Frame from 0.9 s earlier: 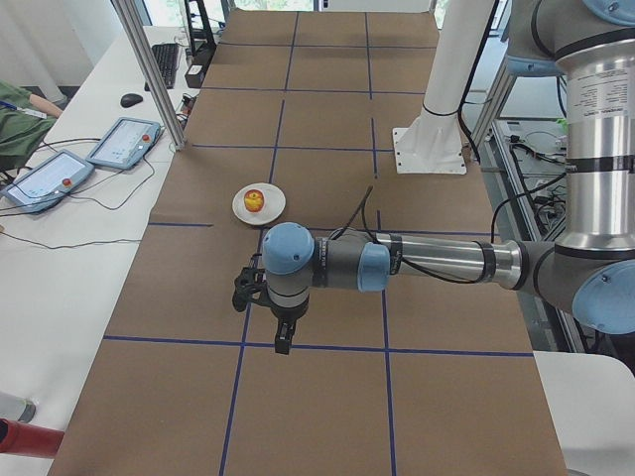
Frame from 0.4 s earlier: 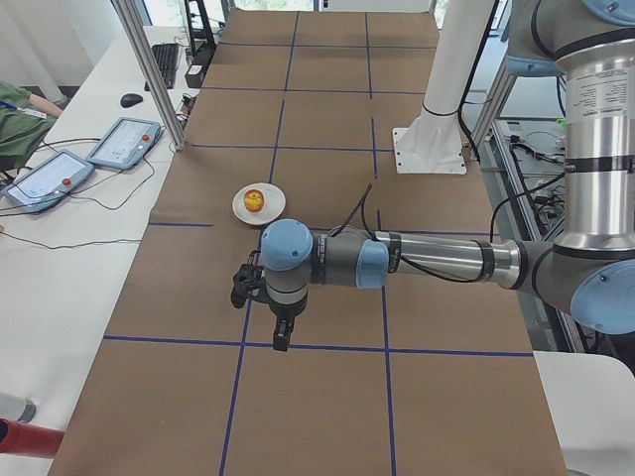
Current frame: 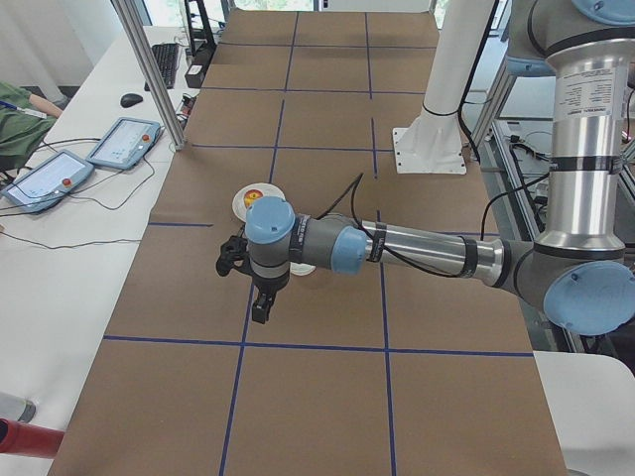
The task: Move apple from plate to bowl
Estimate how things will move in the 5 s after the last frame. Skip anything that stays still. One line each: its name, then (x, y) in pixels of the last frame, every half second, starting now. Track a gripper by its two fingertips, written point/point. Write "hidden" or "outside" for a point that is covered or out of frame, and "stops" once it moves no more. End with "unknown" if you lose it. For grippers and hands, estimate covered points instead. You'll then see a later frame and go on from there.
red-yellow apple: (254, 200) (254, 200) (254, 200) (254, 200) (254, 200) (253, 200) (253, 200) (255, 205) (265, 219) (276, 233) (286, 245)
black robot gripper: (258, 323)/(264, 316) (250, 273)/(255, 266) (241, 223)/(245, 215) (244, 213)/(248, 204) (249, 208)/(252, 200) (250, 209)/(252, 200) (252, 210)/(253, 200) (256, 215)/(256, 204) (266, 230)/(267, 219) (277, 246)/(278, 234) (287, 258)/(289, 246)

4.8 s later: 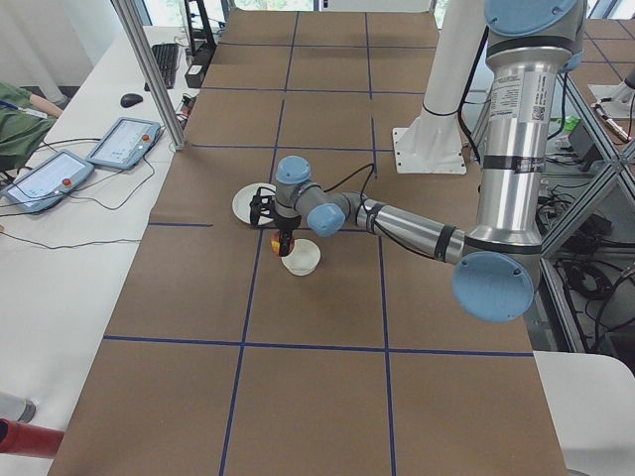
red-yellow apple: (283, 243) (291, 249) (299, 256) (303, 257) (307, 258) hidden hidden hidden hidden hidden hidden
black robot gripper: (284, 256)/(286, 244) (293, 261)/(294, 249) (301, 267)/(302, 255) (301, 268)/(303, 256) (300, 269)/(303, 257) (290, 292)/(293, 281) (277, 325)/(280, 316) (271, 340)/(274, 332) stops

